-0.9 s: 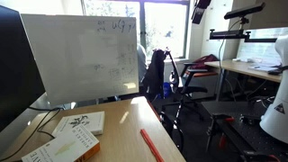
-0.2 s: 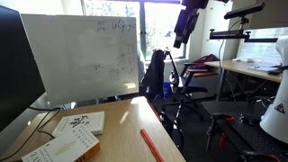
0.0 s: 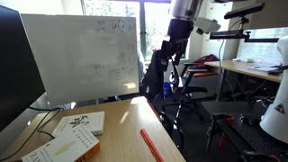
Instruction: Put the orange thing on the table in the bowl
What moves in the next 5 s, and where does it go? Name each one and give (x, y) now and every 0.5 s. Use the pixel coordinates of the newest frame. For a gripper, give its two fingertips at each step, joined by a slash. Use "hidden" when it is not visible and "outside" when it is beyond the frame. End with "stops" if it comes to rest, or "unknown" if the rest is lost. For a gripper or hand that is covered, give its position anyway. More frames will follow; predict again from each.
orange-red bundle of sticks: (152, 147) (152, 147) (152, 147) (152, 147) (152, 147) (152, 147) (150, 144) (145, 139) (134, 137) (120, 141) (103, 147)
gripper: (174, 65)/(164, 70) (161, 106)/(145, 111) (151, 122)/(135, 130) (153, 131)/(138, 140) (155, 132)/(142, 139) (152, 138)/(146, 142) (149, 140)/(149, 140) (145, 135)/(145, 135) (129, 124)/(129, 124) (116, 124)/(115, 124) (96, 130)/(96, 130)

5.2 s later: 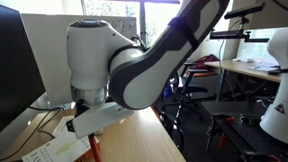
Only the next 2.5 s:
orange-red bundle of sticks: (95, 150) (91, 160) hidden hidden hidden hidden
gripper: (90, 134)/(90, 134) (82, 143)/(82, 143) (80, 155)/(80, 156) (82, 156)/(82, 157) (78, 159)/(78, 159) outside

